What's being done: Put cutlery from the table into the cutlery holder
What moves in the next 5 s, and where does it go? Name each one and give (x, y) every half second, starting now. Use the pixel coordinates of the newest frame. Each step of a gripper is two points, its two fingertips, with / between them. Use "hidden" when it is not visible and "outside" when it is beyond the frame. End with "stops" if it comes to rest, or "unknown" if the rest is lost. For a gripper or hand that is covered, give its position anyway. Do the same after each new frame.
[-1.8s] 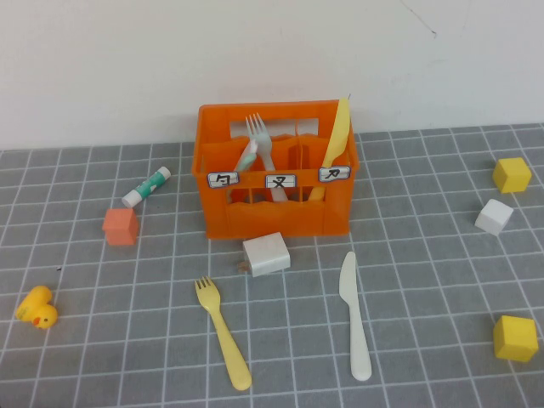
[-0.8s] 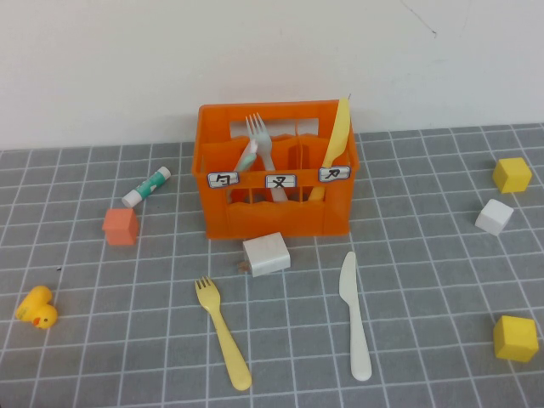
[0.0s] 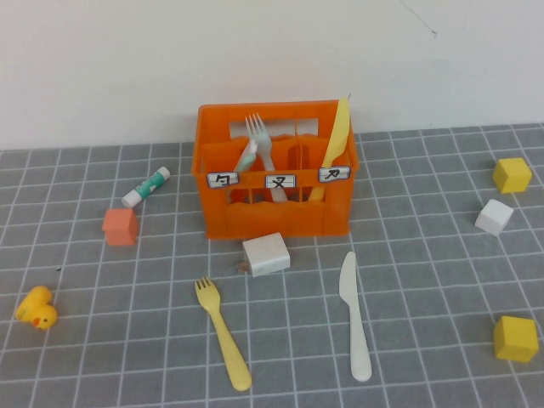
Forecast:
yellow plastic fork: (224, 333) (224, 333) (224, 333) (224, 333) (224, 333) (224, 333) (224, 333) (225, 333) (227, 333) (234, 332) (248, 315)
robot's left gripper: outside outside outside (165, 319)/(165, 319) (212, 301)/(212, 301) (202, 324)/(223, 323) (204, 313)/(241, 317) (197, 305)/(233, 305) (212, 295)/(241, 301) (223, 300)/(242, 304) (235, 280)/(255, 283)

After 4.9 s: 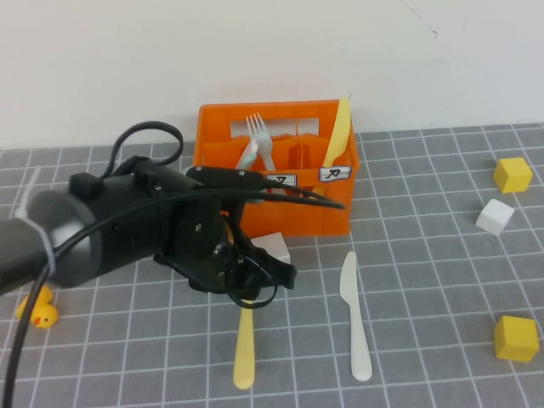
yellow plastic fork: (246, 324) (252, 280) (286, 116) (280, 69) (281, 99) (274, 162) (273, 176) stops
robot's left gripper: (235, 283)/(254, 286) (235, 262)/(256, 266) (271, 74)/(293, 82) (268, 38)/(288, 46) (271, 70)/(289, 78) (275, 68)/(304, 84) (265, 36)/(284, 51) (113, 136)/(114, 136) (51, 310)/(51, 310) (43, 304)/(43, 304) (42, 308)/(42, 308)
robot's right gripper: outside outside outside outside outside outside outside outside outside (493, 281)/(493, 281) (381, 303)/(381, 303)

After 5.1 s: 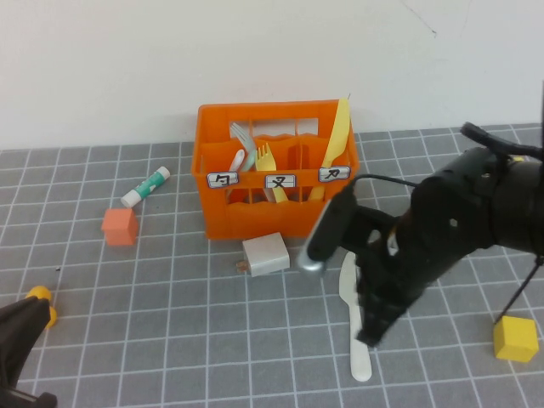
white plastic knife: (355, 316) (356, 317) (357, 318) (360, 326) (359, 329) (350, 296) (323, 143) (295, 65) (297, 86) (317, 125) (334, 156)
robot's right gripper: (367, 302)/(367, 301) (337, 308)/(361, 288) (344, 321)/(369, 303) (353, 343)/(366, 326) (367, 342)/(372, 334) (353, 308)/(359, 300) (326, 147)/(335, 139) (281, 54)/(291, 45) (298, 98)/(308, 95) (307, 130)/(317, 126) (300, 113)/(331, 100)

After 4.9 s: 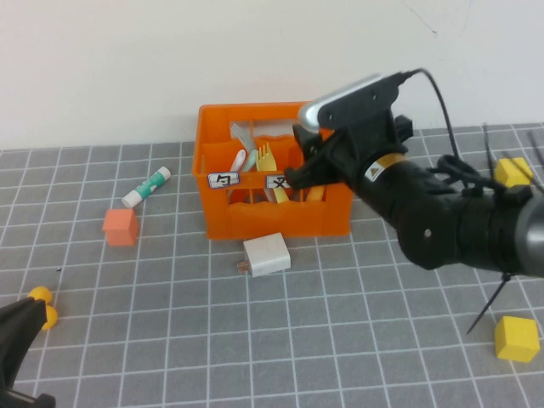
robot's left gripper: (38, 310)/(38, 310) (30, 308)/(31, 308) outside outside (4, 347)/(5, 347) outside outside outside stops
robot's right gripper: (298, 130)/(327, 116) outside outside outside outside stops

